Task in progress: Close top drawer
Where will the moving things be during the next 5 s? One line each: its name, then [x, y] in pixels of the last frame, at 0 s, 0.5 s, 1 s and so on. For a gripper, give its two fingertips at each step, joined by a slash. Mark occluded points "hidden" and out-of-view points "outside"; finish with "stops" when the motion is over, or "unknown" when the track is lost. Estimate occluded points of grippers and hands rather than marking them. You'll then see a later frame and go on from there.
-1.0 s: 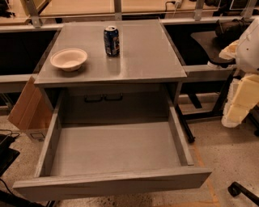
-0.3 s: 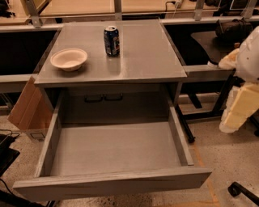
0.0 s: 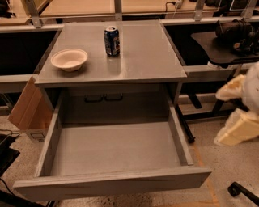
grey wooden drawer: [114, 142] [114, 142] [114, 142] [114, 142] [114, 142] [114, 140] [113, 135] [114, 129] [114, 122] [113, 115] [113, 111]
white gripper with yellow fingers: [216, 96]/[216, 142] [216, 156]/[214, 167] [209, 205]/[210, 205] outside [184, 205]/[185, 205] [162, 200]/[162, 204] [151, 190]/[151, 194] [149, 178]/[149, 181] [147, 169]/[147, 171] [148, 159]/[149, 162] [148, 153]/[149, 156]

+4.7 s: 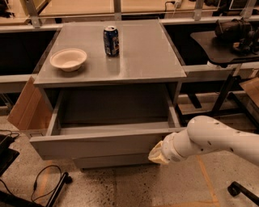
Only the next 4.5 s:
grey wooden drawer: [113, 112] [113, 111] [113, 104] [113, 95] [113, 89] [113, 88] stops
white gripper with yellow fingers: [149, 156]/[149, 159] [148, 152]/[148, 155] [149, 144]/[149, 147] [150, 134]/[152, 137] [153, 123]/[155, 125] [156, 115]/[158, 117] [160, 110]/[162, 113] [162, 121]/[164, 123] [176, 129]/[178, 131] [187, 130]/[190, 133]

